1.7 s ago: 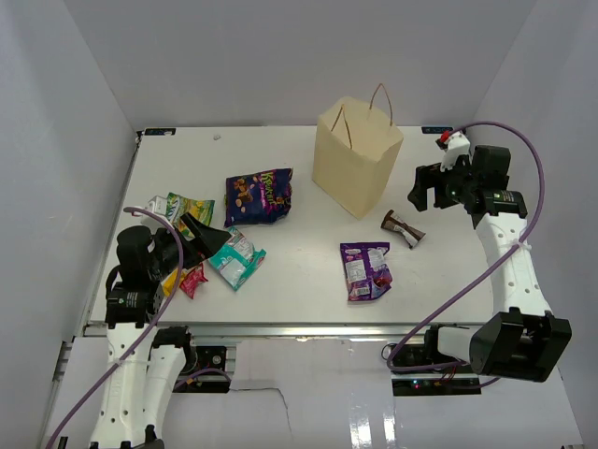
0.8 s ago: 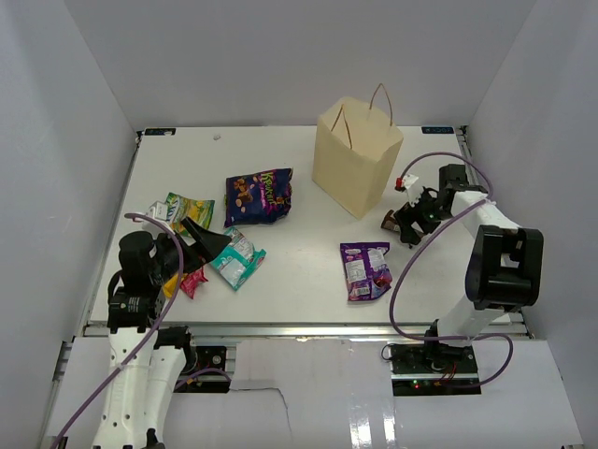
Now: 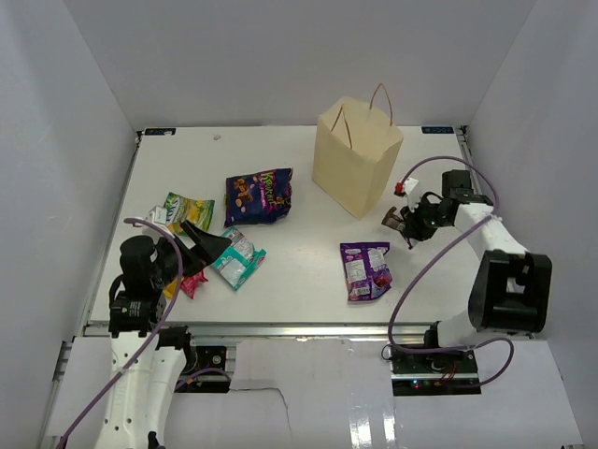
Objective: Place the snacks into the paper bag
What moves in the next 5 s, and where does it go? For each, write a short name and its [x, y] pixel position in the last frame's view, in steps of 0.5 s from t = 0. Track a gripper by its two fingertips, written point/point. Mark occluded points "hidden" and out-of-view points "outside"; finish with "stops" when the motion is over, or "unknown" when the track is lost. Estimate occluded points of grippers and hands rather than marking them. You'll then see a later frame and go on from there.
small red snack packet: [192, 281] [192, 281] [192, 281] [192, 281] [192, 281] [192, 280] [191, 280] [190, 280] [194, 272] [221, 258] [267, 244]
robot's left gripper: [211, 251]/[229, 239] [214, 252]/[232, 239] [211, 261]/[228, 244] [195, 283]/[211, 263] [195, 301]/[203, 276] [195, 294]/[201, 271] [187, 277]/[198, 251] [181, 291]/[197, 271] [192, 281]/[196, 277] [221, 250]/[223, 249] [271, 252]/[273, 251]
robot's right gripper: [404, 235]/[407, 231] [392, 145]/[396, 140] [366, 137]/[380, 126] [379, 184]/[393, 165] [376, 216]/[387, 197] [375, 224]/[385, 206] [374, 227]/[383, 208] [373, 228]/[381, 210] [372, 233]/[379, 214] [351, 257]/[352, 236] [290, 245]/[299, 232]

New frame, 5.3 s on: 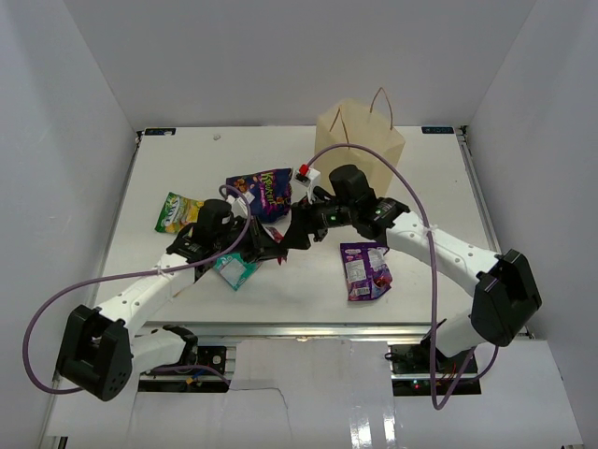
small red snack packet: [276, 244] [279, 243] [282, 240] [299, 197] [369, 107] hidden hidden hidden hidden hidden hidden
yellow snack packet: [184, 274] hidden hidden hidden hidden hidden [184, 274] [184, 273] [187, 263] [195, 235] [259, 237]
robot's left gripper: [285, 253]/[286, 253] [288, 253]/[289, 252] [283, 254]/[292, 249] [258, 254]/[274, 249] [228, 262]/[247, 247] [215, 281]/[230, 261] [187, 276]/[191, 252] [192, 279]/[193, 258] [189, 272]/[190, 265] [189, 238]/[192, 231] [269, 242]/[273, 241]
robot's right gripper: [279, 245]/[290, 233] [280, 239]/[285, 234] [284, 232]/[285, 232] [304, 187]/[305, 186] [379, 98]/[380, 97] [364, 136]/[380, 121] [366, 205]/[376, 182] [365, 225]/[372, 203] [364, 228]/[371, 206] [343, 254]/[342, 232] [284, 227]/[295, 216]

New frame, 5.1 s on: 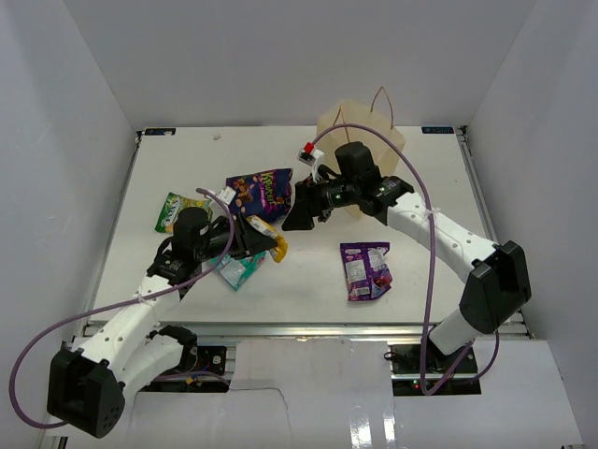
yellow snack packet: [268, 238] [287, 243] [289, 242] [309, 195] [359, 109] hidden hidden hidden hidden hidden hidden
robot's left gripper: [272, 243]/[276, 242] [291, 250]/[295, 250] [293, 249]/[297, 249] [274, 244]/[286, 248] [237, 254]/[257, 246] [224, 272]/[246, 257] [218, 277]/[235, 258] [223, 263]/[243, 246] [220, 272]/[240, 255] stops
robot's right gripper: [282, 226]/[294, 217] [275, 233]/[286, 227] [276, 234]/[278, 233] [291, 187]/[291, 185] [356, 85]/[359, 82] [353, 120]/[369, 105] [369, 189]/[379, 167] [375, 252]/[391, 240] [370, 252]/[392, 250] [368, 260]/[387, 260] [369, 261]/[379, 262]

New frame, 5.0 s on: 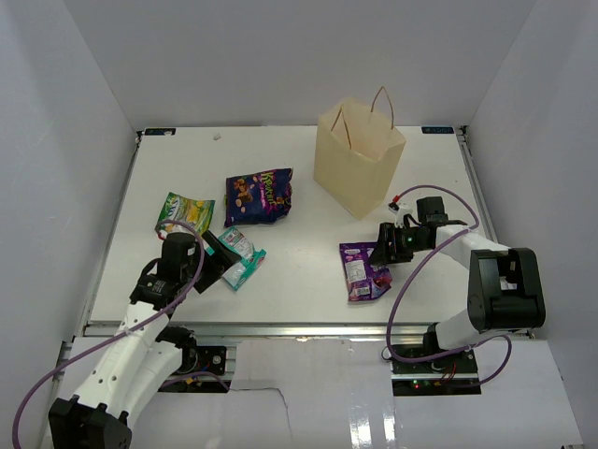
purple candy pouch: [366, 271] [366, 274] [362, 254] [357, 169] [361, 97] [363, 124] hidden hidden hidden hidden hidden
teal snack pouch: [235, 258] [235, 258] [235, 258] [235, 258] [235, 258] [235, 258] [235, 258] [237, 257] [244, 256] [270, 255] [284, 260]
robot's left gripper: [219, 274]/[239, 256] [220, 275]/[239, 257] [218, 274]/[238, 257] [218, 276]/[238, 258] [218, 276]/[238, 258] [217, 278]/[236, 259] [215, 289]/[235, 269] [222, 275]/[237, 262] [236, 266]/[237, 266] [266, 264]/[266, 264] [280, 271]/[281, 271]
robot's right gripper: [368, 261]/[380, 261] [370, 262]/[371, 262] [366, 242]/[366, 241] [365, 160]/[365, 159] [377, 64]/[378, 63] [362, 125]/[365, 123] [371, 133]/[391, 113] [366, 230]/[372, 207] [346, 269]/[343, 246] [300, 256]/[312, 243] [291, 253]/[295, 251]

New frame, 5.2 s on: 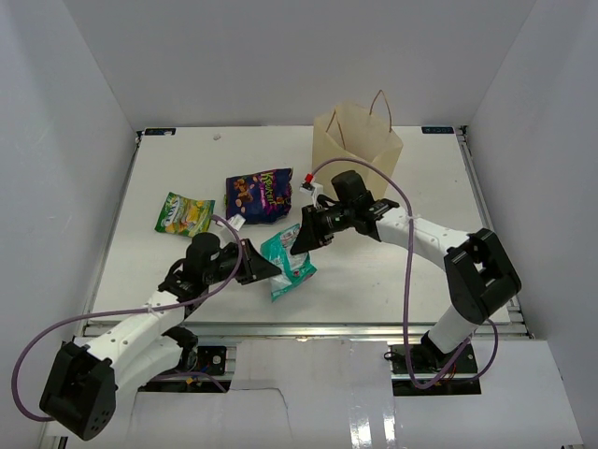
teal snack pouch: [288, 262] [314, 204] [341, 147] [363, 107] [365, 155] stops
green and yellow candy pouch: [185, 215] [185, 215] [185, 215] [185, 215] [185, 215] [185, 215] [185, 215] [185, 215] [186, 217] [211, 233] [233, 241]
robot's left gripper: [279, 270]/[281, 270] [249, 245]/[266, 243] [232, 256]/[254, 248] [227, 256]/[249, 246] [216, 246]/[236, 228] [189, 241]/[196, 215] [188, 246]/[192, 221] [192, 240]/[195, 226] [191, 229]/[191, 227] [197, 227]/[198, 225] [227, 245]/[228, 243]
robot's right gripper: [290, 252]/[293, 251] [300, 197]/[301, 193] [364, 79]/[368, 73] [362, 109]/[366, 105] [363, 120]/[380, 100] [369, 200]/[379, 177] [365, 229]/[371, 207] [360, 234]/[364, 211] [349, 248]/[350, 224] [317, 263]/[313, 241] [287, 248]/[291, 231]

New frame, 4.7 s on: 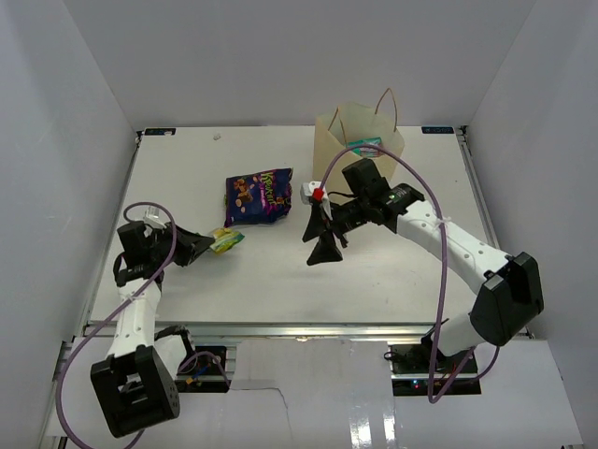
green and yellow candy pouch: [222, 239] [237, 242] [248, 244] [251, 242] [253, 238] [263, 216] [330, 101] [358, 96] [363, 109] [360, 115] [354, 141]
robot's left gripper: [211, 240]/[212, 238] [232, 247]/[233, 246] [240, 244]/[240, 243] [242, 243]/[242, 241] [239, 240]/[242, 233] [217, 213]/[228, 204] [209, 241]/[227, 226] [205, 241]/[224, 226] [206, 243]/[226, 227] [208, 241]/[227, 225] [209, 238]/[228, 222]
robot's right gripper: [306, 262]/[303, 240] [284, 259]/[282, 232] [269, 267]/[263, 232] [257, 256]/[256, 226] [251, 244]/[251, 239] [282, 227]/[282, 222] [341, 118]/[343, 113] [373, 106]/[377, 102] [368, 132]/[371, 129] [366, 134]/[370, 132] [362, 140]/[372, 131]

